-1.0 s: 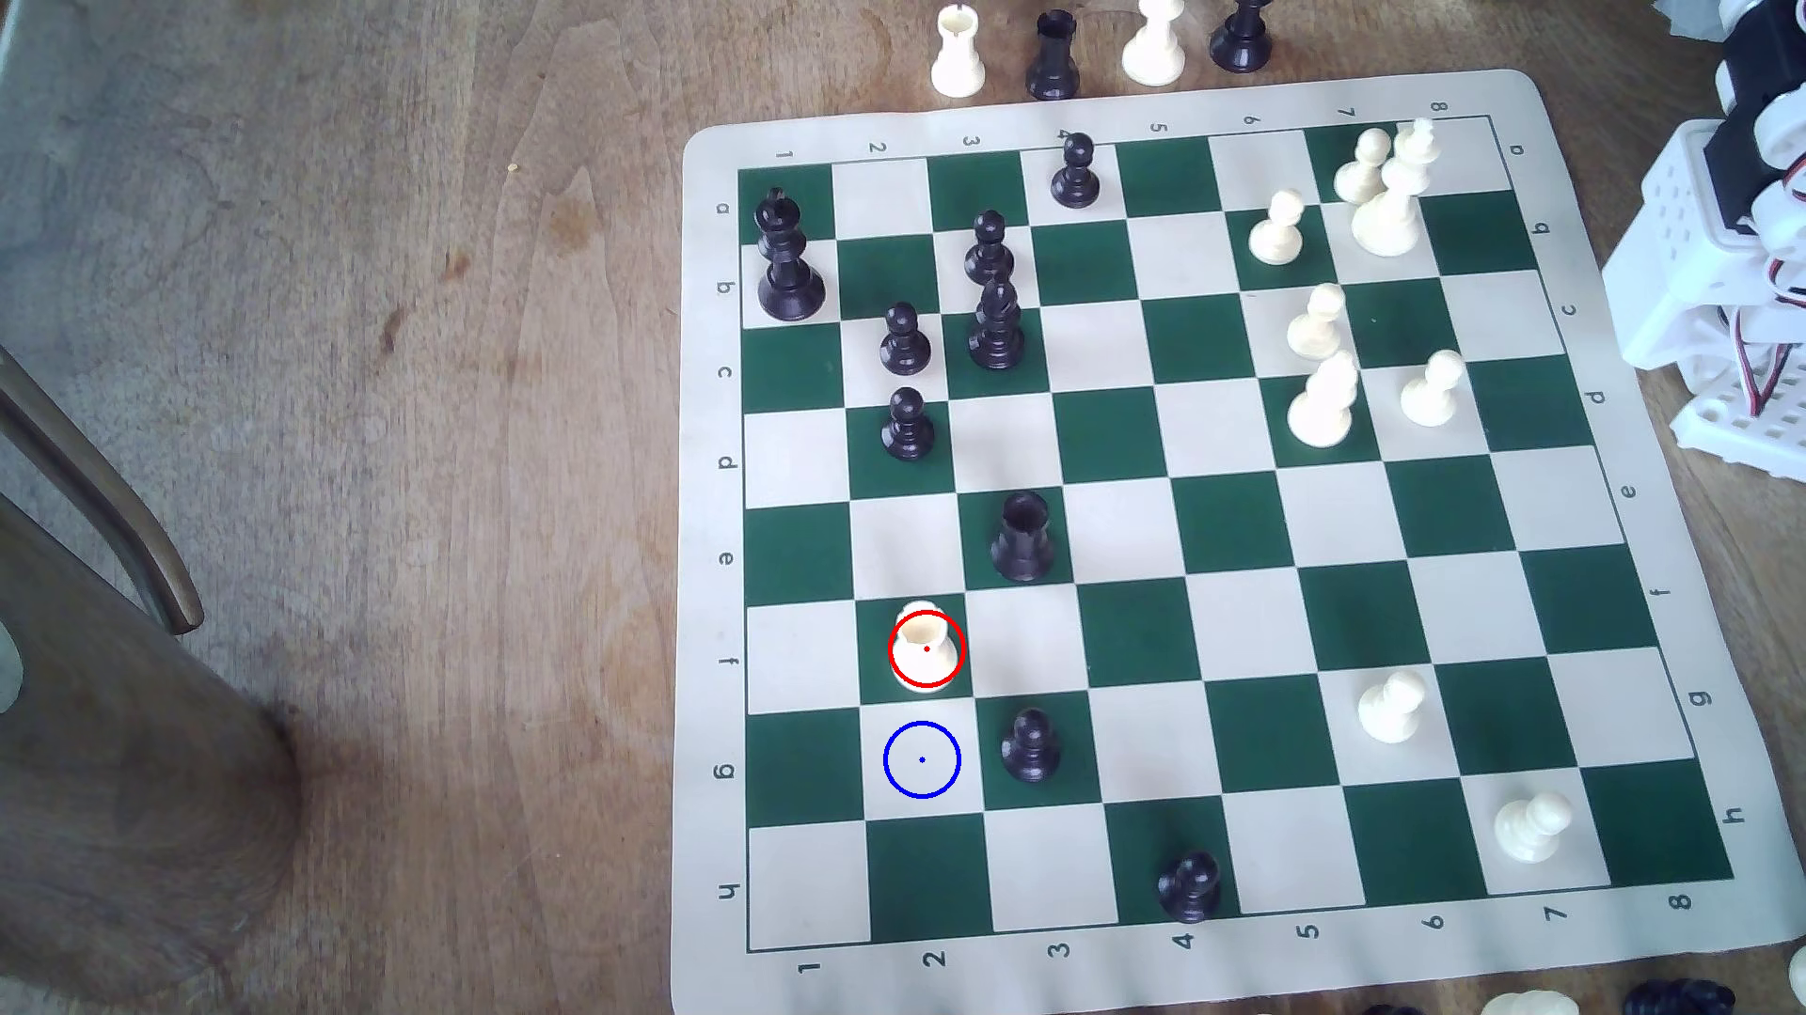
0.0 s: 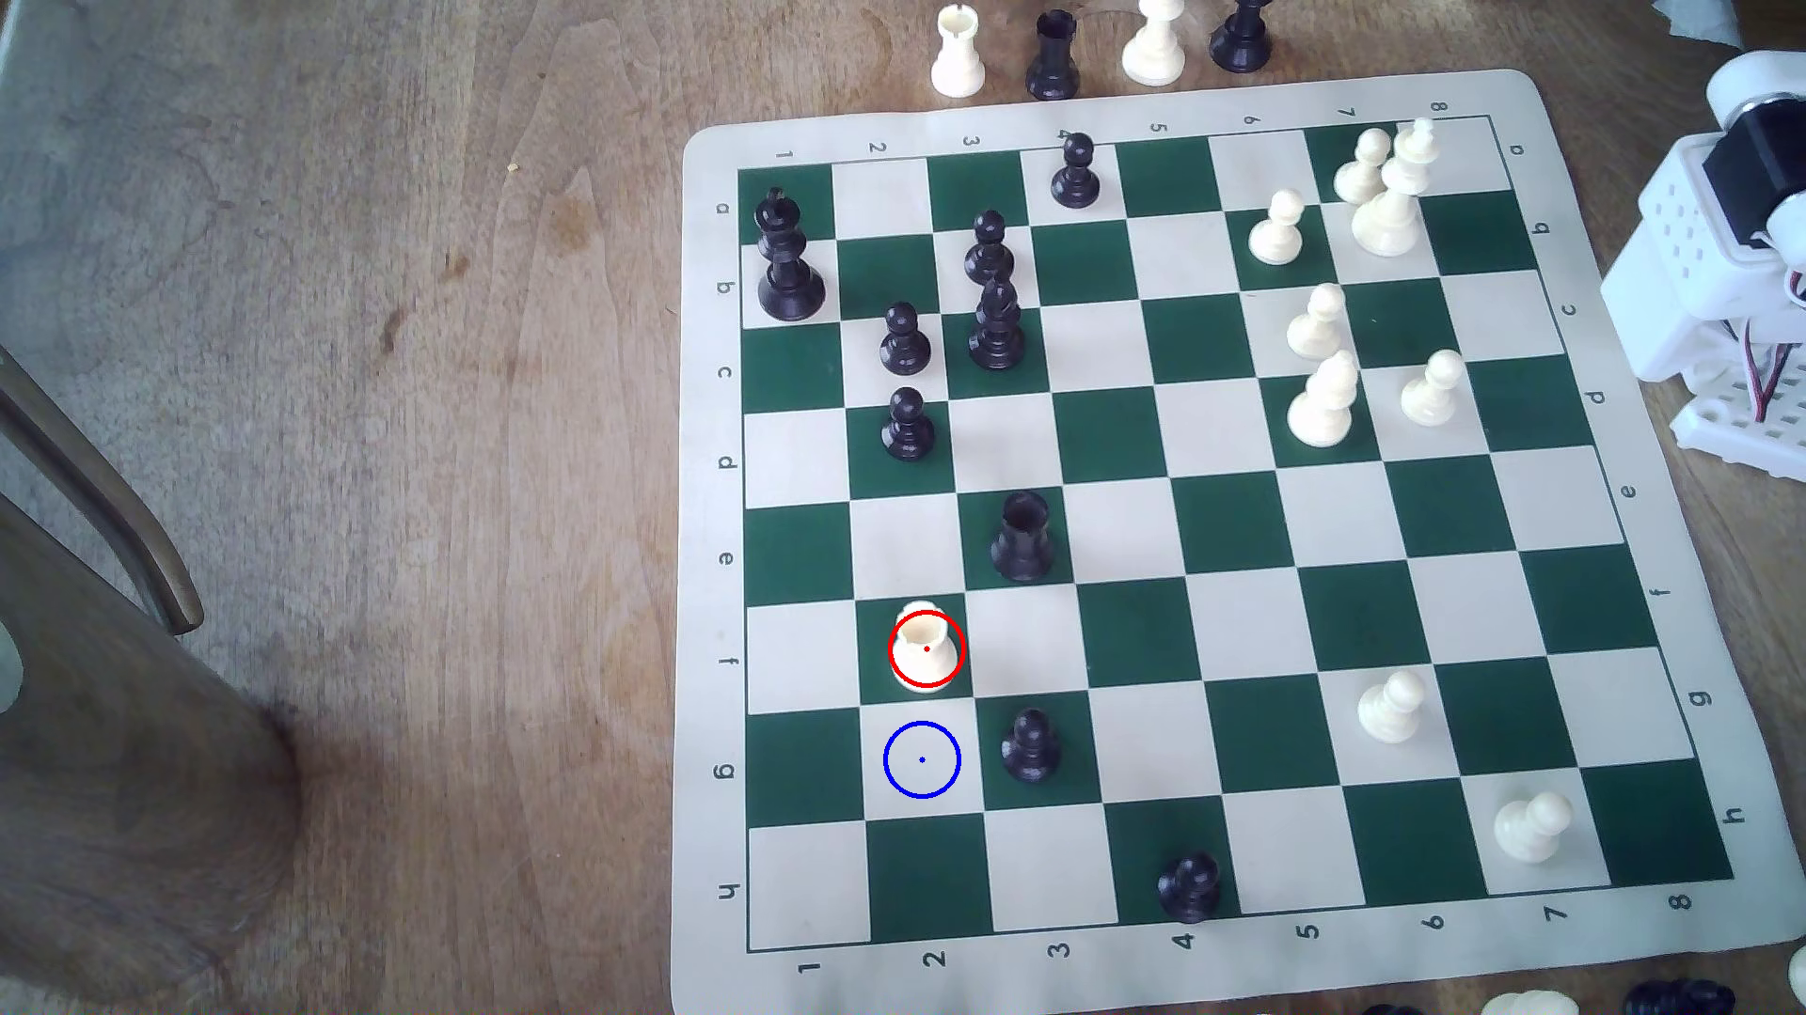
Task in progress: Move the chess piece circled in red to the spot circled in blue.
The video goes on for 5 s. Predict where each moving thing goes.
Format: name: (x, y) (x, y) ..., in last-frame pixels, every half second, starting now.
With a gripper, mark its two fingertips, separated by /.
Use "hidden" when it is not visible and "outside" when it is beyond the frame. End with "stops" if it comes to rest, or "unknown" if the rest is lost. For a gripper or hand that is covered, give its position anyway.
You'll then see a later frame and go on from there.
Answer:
gripper: outside outside (1297, 247)/(1287, 229) (1023, 581)/(1014, 553) (910, 611)/(908, 567) (902, 648)/(898, 603) (899, 644)/(897, 600) (911, 652)/(909, 609) (908, 668)/(905, 622) (905, 683)/(903, 636) (904, 690)/(903, 670)

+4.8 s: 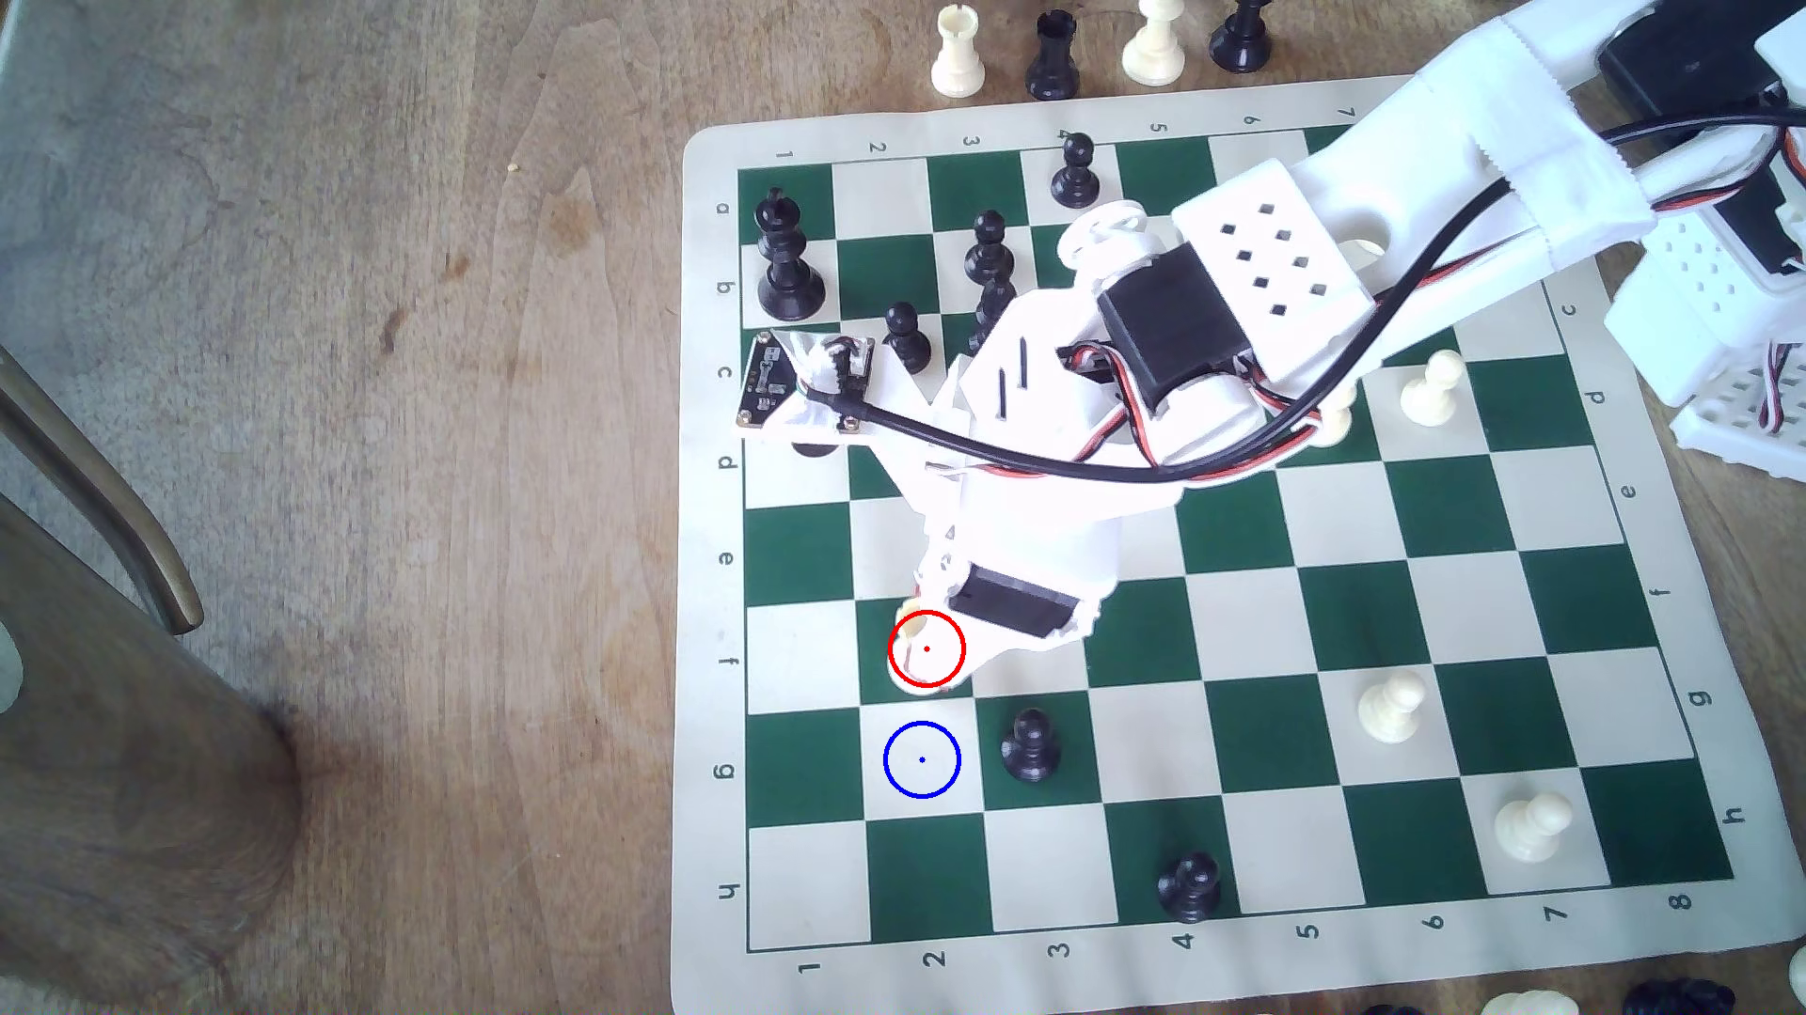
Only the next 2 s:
white rook: (923, 643) (909, 640) (954, 702) (946, 716) (938, 730)
gripper: (905, 691)/(903, 662) (897, 685)/(896, 666) (938, 748)/(934, 727) (940, 787)/(934, 767) (923, 792)/(918, 772)

